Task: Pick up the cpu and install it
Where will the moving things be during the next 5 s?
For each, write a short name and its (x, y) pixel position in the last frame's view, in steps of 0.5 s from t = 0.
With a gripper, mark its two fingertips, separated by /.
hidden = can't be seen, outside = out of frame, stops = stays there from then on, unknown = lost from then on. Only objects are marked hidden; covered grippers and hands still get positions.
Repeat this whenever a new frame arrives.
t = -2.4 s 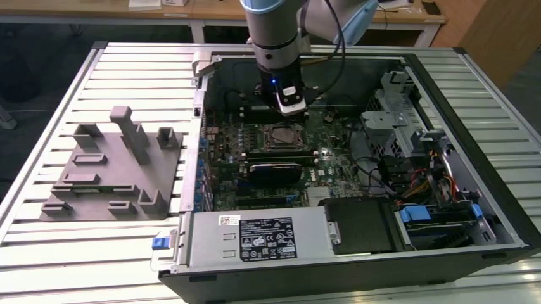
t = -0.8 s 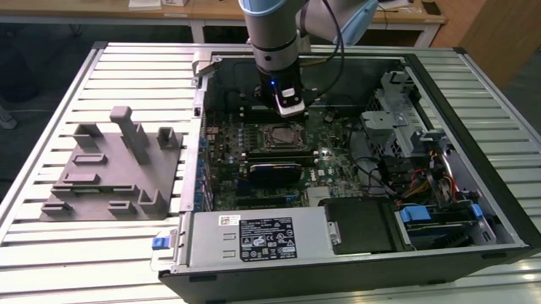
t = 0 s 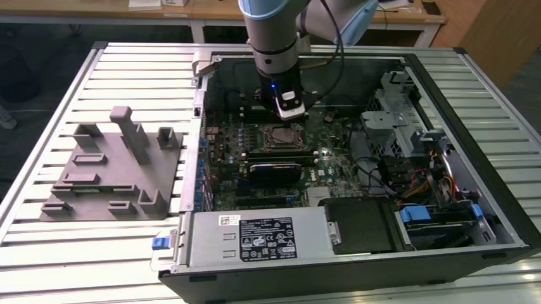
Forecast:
gripper: (287, 125)/(287, 125) (287, 126)/(287, 126) (287, 125)/(287, 125) (288, 123)/(287, 123) (288, 122)/(287, 122) (287, 123)/(287, 123) (285, 126)/(285, 126) (284, 130)/(284, 130) (284, 135)/(284, 135) stops

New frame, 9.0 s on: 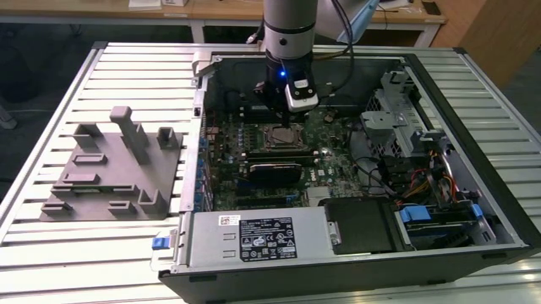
gripper: (286, 128)/(286, 128) (286, 128)/(286, 128) (287, 129)/(286, 129) (287, 131)/(287, 131) (287, 134)/(287, 134) (288, 137)/(288, 137) (288, 140)/(288, 140) (289, 143)/(288, 143) stops

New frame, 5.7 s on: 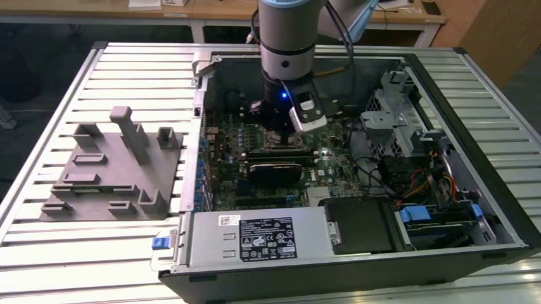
gripper: (285, 145)/(285, 145) (284, 145)/(284, 145) (284, 145)/(284, 145) (283, 144)/(283, 144) (282, 146)/(282, 146) (280, 148)/(280, 148) (278, 149)/(278, 149) stops

